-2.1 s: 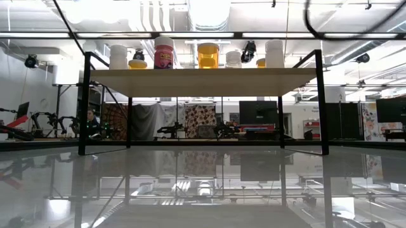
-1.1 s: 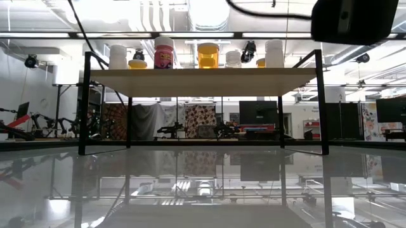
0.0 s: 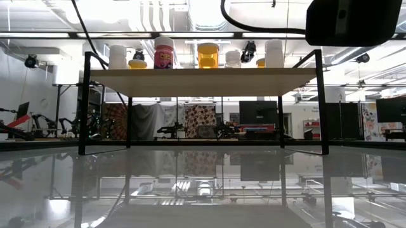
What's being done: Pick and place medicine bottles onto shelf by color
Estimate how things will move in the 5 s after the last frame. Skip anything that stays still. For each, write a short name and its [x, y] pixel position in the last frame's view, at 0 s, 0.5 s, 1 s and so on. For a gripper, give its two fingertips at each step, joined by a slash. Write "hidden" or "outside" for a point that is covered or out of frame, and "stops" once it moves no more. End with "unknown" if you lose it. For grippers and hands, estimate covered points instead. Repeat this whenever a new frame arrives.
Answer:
robot's right gripper: outside outside outside outside outside outside outside outside [204, 13]/[210, 24] outside outside

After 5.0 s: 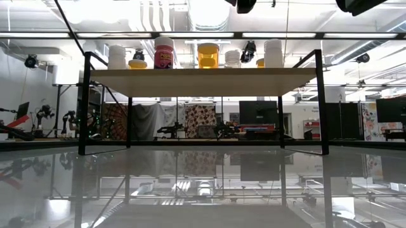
translucent teal bottle: hidden hidden hidden [209, 16] hidden hidden [194, 1] [195, 2] [196, 6] [200, 8] [206, 16]
robot's left gripper: outside outside outside outside outside outside [199, 20]/outside [202, 9]/outside [202, 8]/outside [202, 10]/outside [201, 22]/[208, 0]
robot's right gripper: outside outside outside [202, 7]/[203, 8] [237, 4]/outside [217, 7]/outside [201, 5]/outside [201, 9]/outside [202, 15]/[197, 4] [201, 14]/[197, 5] [212, 27]/[209, 21]

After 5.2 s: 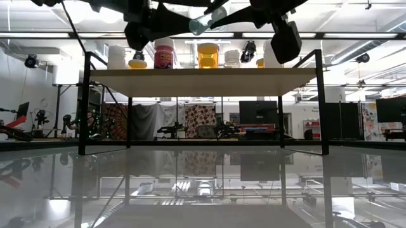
robot's left gripper: [202, 22]/[210, 1] [203, 30]/[210, 13] [208, 27]/[212, 18] [209, 26]/[212, 20] [208, 22]/[210, 16] [205, 4]/outside outside outside outside outside outside
robot's right gripper: [211, 28]/[208, 22] [210, 27]/[207, 21] [209, 25]/[206, 19] [210, 29]/[204, 17] [215, 17]/outside outside outside outside outside outside outside

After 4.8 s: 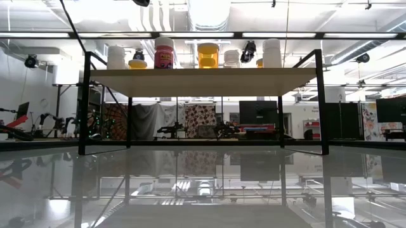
robot's left gripper: outside outside outside outside outside outside outside outside outside outside [98, 5]/[98, 5]
robot's right gripper: outside outside [231, 4]/[233, 7] [236, 52]/[238, 53] [232, 59]/[234, 61] [232, 65]/[234, 67] [232, 67]/[235, 70] [234, 46]/[237, 52] outside outside outside

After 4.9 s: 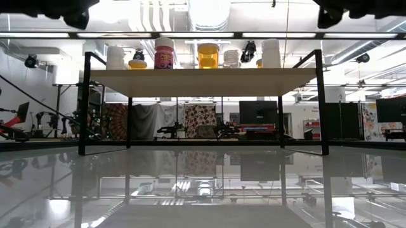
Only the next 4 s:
robot's left gripper: [100, 1]/[100, 1] [92, 18]/[92, 18] [91, 29]/[91, 29] [92, 32]/[92, 32] [92, 34]/[92, 34] [94, 37]/[94, 37] [95, 43]/[95, 43] [97, 49]/[97, 49] [97, 51]/[97, 51]
robot's right gripper: outside [328, 9]/[328, 9] [328, 4]/[328, 4] [312, 56]/[312, 56] [312, 62]/[312, 63] stops

